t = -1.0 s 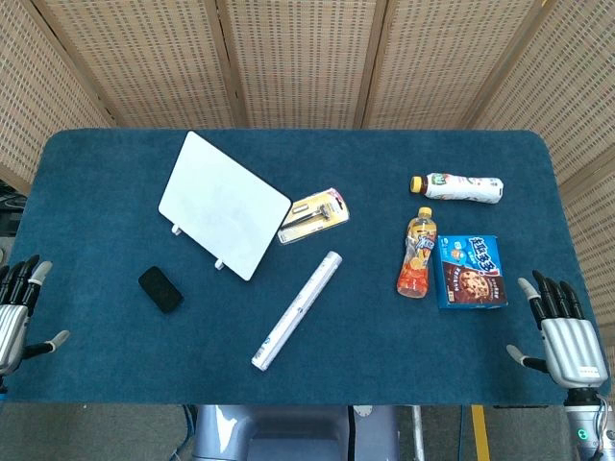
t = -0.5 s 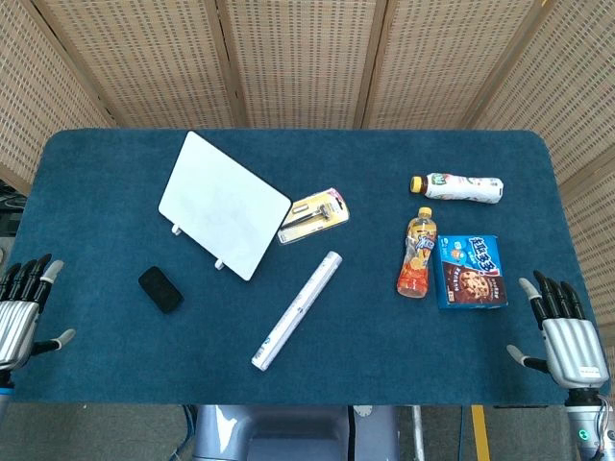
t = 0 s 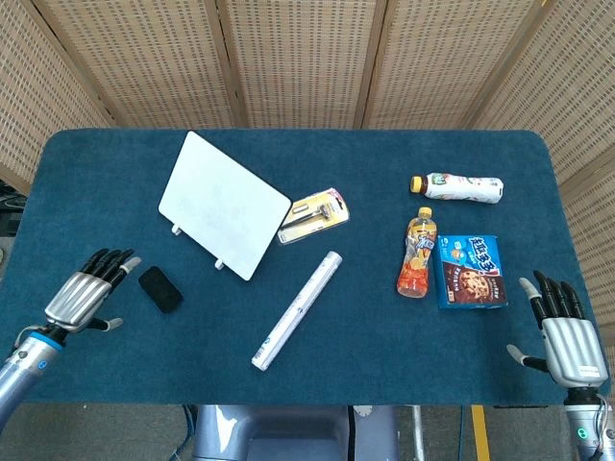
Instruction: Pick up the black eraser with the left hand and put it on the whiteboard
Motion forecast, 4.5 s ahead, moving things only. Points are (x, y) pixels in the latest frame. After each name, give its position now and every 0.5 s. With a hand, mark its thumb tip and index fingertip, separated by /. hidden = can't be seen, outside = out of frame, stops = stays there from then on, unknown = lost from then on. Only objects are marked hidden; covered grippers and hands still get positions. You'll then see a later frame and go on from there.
black eraser: (160, 289) (160, 289) (160, 289) (159, 284) (167, 244) (196, 214) (210, 204) stops
left robot hand: (121, 321)/(139, 259) (153, 318)/(174, 277) (160, 312)/(178, 279) (160, 304)/(173, 277) (171, 264)/(179, 235) (200, 235)/(204, 204) (214, 222)/(216, 193) (216, 223)/(220, 194) (219, 223)/(222, 190) (221, 221)/(222, 169)

